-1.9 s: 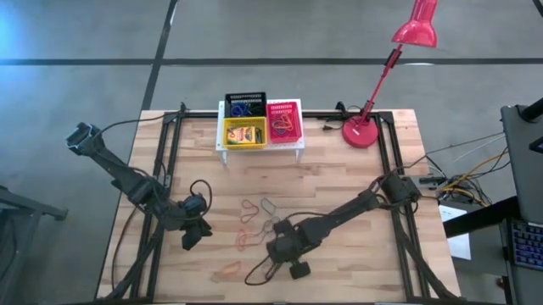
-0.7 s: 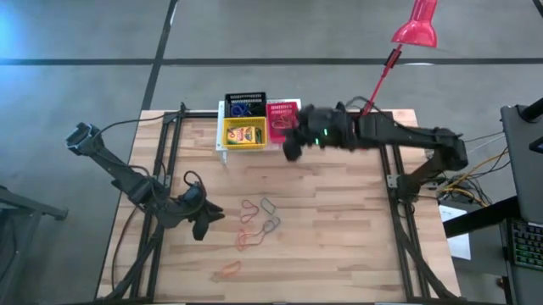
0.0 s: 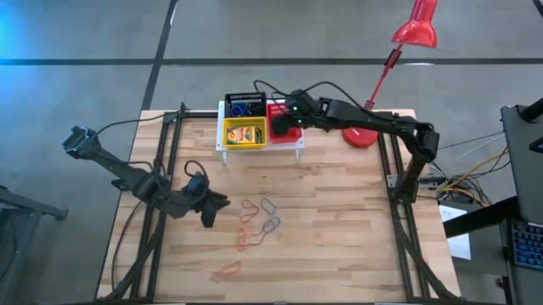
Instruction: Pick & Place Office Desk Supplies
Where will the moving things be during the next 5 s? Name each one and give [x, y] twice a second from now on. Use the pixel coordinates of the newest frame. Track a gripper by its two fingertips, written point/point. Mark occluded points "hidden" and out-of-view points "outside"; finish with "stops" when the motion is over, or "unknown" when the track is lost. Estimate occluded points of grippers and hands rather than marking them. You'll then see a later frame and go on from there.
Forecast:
blue-gray rubber band: [271, 225] [271, 225] [271, 225] [271, 225] [271, 225] [271, 225] [271, 224] [274, 213] [280, 169] hidden hidden
robot's right gripper: [284, 117]/[284, 117] [284, 127]/[286, 126] [289, 115]/[295, 111] [283, 137]/[286, 133] [288, 204]/[288, 198] [280, 227]/[277, 217] [277, 223]/[275, 217] [286, 214]/[286, 214] [281, 174]/[281, 174] [286, 122]/[286, 122] [284, 127]/[284, 126]

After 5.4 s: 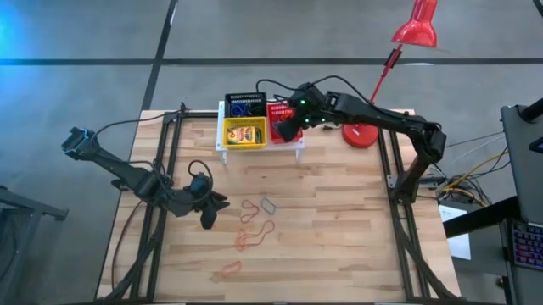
small red rubber band: [249, 211] [249, 211] hidden hidden hidden hidden [255, 204] [264, 175] [284, 128] [283, 123] [283, 120]
robot's left gripper: [228, 199]/[230, 204] [230, 202]/[232, 208] [242, 206]/[243, 213] [254, 205]/[255, 218] [254, 206]/[256, 214] [254, 211]/[254, 212] [251, 205]/[251, 205] [261, 176]/[261, 176] [283, 125]/[283, 125] [285, 115]/[285, 115] [282, 107]/[282, 107]
robot's right gripper: [282, 127]/[287, 123] [287, 144]/[292, 136] [306, 186]/[311, 179] [306, 196]/[310, 190] [306, 196]/[310, 190] [305, 196]/[310, 190] [305, 193]/[310, 187] [305, 189]/[310, 182] [306, 177]/[311, 171] stops

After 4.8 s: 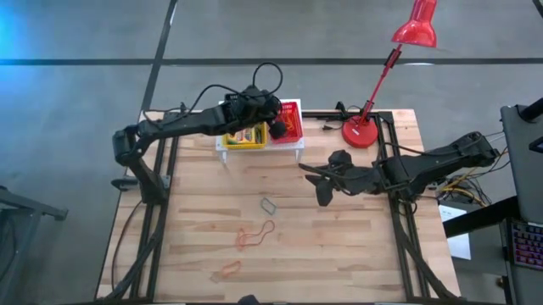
gray rubber band: [268, 206] [268, 206] [268, 206] [268, 206] hidden hidden hidden hidden [271, 176] hidden hidden
robot's left gripper: [282, 106]/[282, 106] [283, 117]/[286, 121] [267, 116]/[271, 124] [228, 156]/[231, 163] [218, 190]/[221, 195] [218, 200]/[221, 205] [218, 199]/[221, 205] [218, 199]/[220, 205] [221, 202]/[224, 207] [227, 203]/[230, 208] [228, 200]/[231, 204]
robot's right gripper: [306, 176]/[311, 170] [306, 177]/[311, 171] [306, 178]/[312, 172] [288, 202]/[291, 193] [267, 214]/[271, 201] [267, 210]/[272, 201] [270, 211]/[272, 207] [272, 210]/[272, 210] [273, 171]/[273, 171] [285, 119]/[285, 119] [285, 119]/[286, 118]

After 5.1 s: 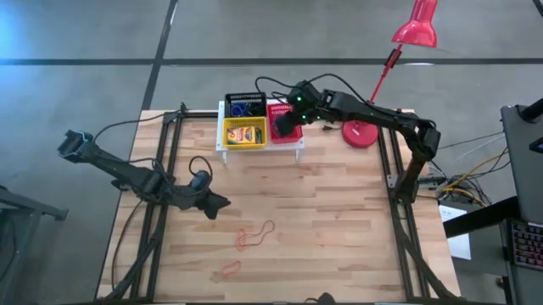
long red rubber band: [257, 235] [257, 235] [257, 235] [257, 235] [257, 234] [257, 233] [261, 202] [277, 139] [285, 109] [286, 114] [285, 114]
robot's left gripper: [228, 200]/[231, 203] [229, 202]/[232, 206] [237, 222]/[237, 230] [254, 230]/[253, 239] [253, 232]/[253, 238] [246, 230]/[246, 230] [257, 202]/[257, 202] [276, 132]/[276, 132] [284, 104]/[284, 104] [283, 112]/[285, 115] [280, 108]/[286, 116]
robot's right gripper: [284, 119]/[286, 118] [284, 124]/[289, 117] [304, 176]/[307, 167] [312, 195]/[316, 190] [311, 194]/[315, 186] [311, 188]/[315, 180] [311, 177]/[316, 170] [318, 174]/[323, 168] stops

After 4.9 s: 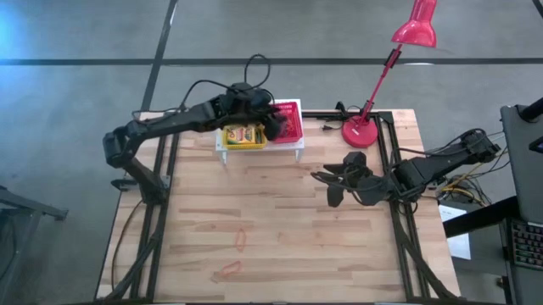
robot's left gripper: [281, 110]/[287, 118] [286, 113]/[290, 118] [292, 116]/[292, 116] [287, 105]/[292, 111] [286, 117]/[293, 122] [284, 111]/[289, 117] [280, 104]/[285, 114] [269, 111]/[274, 122] [246, 137]/[246, 138] [224, 199]/[224, 199] [211, 233]/[211, 233]
robot's right gripper: [318, 173]/[323, 167] [318, 174]/[323, 168] [319, 177]/[324, 171] [319, 177]/[324, 171] [319, 177]/[324, 171] [319, 178]/[324, 172] [319, 178]/[324, 172] [319, 178]/[324, 172] [318, 179]/[324, 173] [296, 212]/[297, 204] [253, 235]/[256, 228]

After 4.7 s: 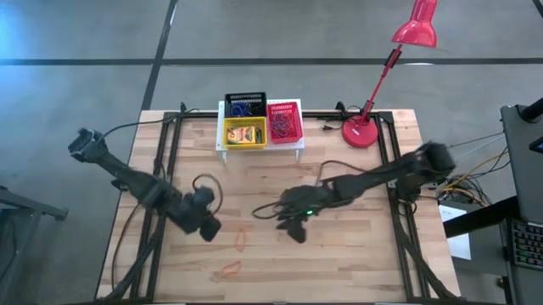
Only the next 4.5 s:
robot's left gripper: [219, 219]/[219, 219] [208, 234]/[208, 235] [201, 239]/[201, 239] [200, 238]/[201, 239] [206, 236]/[206, 236] [220, 227]/[220, 227] [225, 220]/[225, 220] stops
robot's right gripper: [279, 227]/[279, 220] [248, 234]/[253, 227] [239, 231]/[243, 226] [244, 231]/[244, 231] [259, 210]/[259, 210] [272, 140]/[272, 140] [279, 121]/[279, 121] [283, 122]/[283, 122] [281, 118]/[283, 117] [275, 131]/[281, 124]

